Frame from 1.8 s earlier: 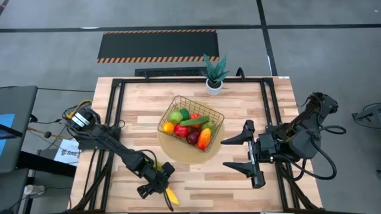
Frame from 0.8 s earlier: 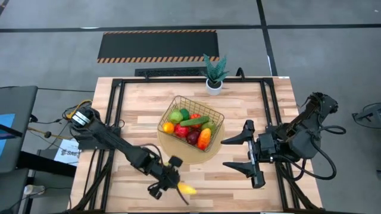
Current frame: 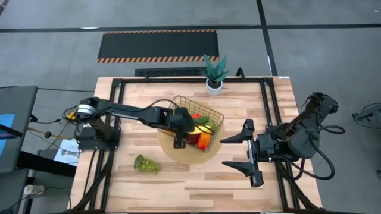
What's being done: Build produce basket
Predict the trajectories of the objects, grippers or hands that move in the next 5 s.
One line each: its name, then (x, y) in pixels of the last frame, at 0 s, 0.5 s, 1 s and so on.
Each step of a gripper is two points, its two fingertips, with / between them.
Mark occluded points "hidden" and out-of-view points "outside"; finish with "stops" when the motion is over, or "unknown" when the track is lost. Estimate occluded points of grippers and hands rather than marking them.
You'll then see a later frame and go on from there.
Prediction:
green grape bunch: (146, 165) (146, 165) (146, 165) (146, 165) (146, 165) (151, 165) (170, 131) (185, 111) (190, 111) stops
robot's left gripper: (190, 128)/(190, 133) (191, 129)/(191, 137) (178, 141)/(176, 153) (153, 159)/(149, 171) (148, 161)/(145, 171) (154, 167)/(153, 172) (178, 126)/(178, 131) (187, 106)/(187, 111) (190, 106)/(188, 114) (196, 97)/(196, 112) (177, 77)/(179, 94)
robot's right gripper: (223, 162)/(222, 140) (222, 159)/(221, 138) (219, 155)/(219, 134) (217, 152)/(218, 132) (216, 150)/(217, 130) (215, 148)/(216, 128) (218, 145)/(219, 125) (220, 140)/(221, 120) (220, 139)/(221, 120) (231, 120)/(234, 101) (266, 89)/(268, 74)

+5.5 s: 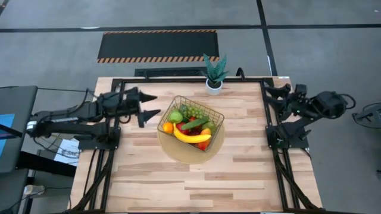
robot's left gripper: (159, 97)/(162, 109) (141, 102)/(145, 111) (145, 110)/(148, 118) (145, 112)/(149, 120) stops
robot's right gripper: (262, 97)/(263, 88) (252, 110)/(254, 101) (241, 123)/(242, 114) stops

